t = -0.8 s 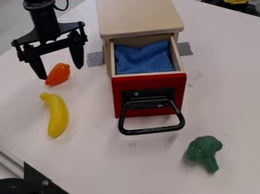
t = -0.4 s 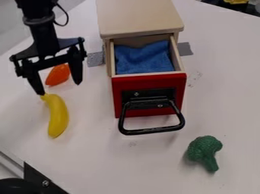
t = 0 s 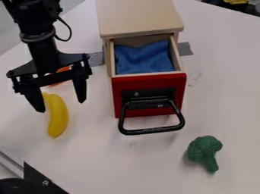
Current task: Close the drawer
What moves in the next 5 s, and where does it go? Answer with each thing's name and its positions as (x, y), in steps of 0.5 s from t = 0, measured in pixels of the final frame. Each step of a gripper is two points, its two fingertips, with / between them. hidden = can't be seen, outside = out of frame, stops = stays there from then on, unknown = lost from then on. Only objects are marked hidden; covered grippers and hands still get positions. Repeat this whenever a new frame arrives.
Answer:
red-fronted wooden drawer with black handle: (147, 80) (147, 80) (147, 80) (149, 75) (152, 66) (150, 60) (147, 54) (144, 49) (144, 46) stops
black robot gripper: (41, 112)/(82, 102) (57, 134)/(96, 126) (73, 157)/(111, 149) (89, 147)/(121, 138) (100, 123)/(127, 112) (100, 113)/(126, 102) (98, 105)/(123, 94) (96, 98)/(119, 85) (92, 102)/(117, 90) (82, 98)/(110, 87) (69, 87)/(101, 76)

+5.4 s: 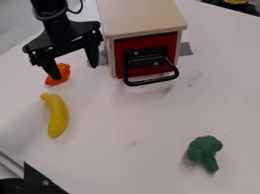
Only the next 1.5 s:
black robot gripper: (58, 79)/(94, 68) (57, 83)/(95, 76) (55, 67)/(94, 62) (49, 53)/(88, 48)

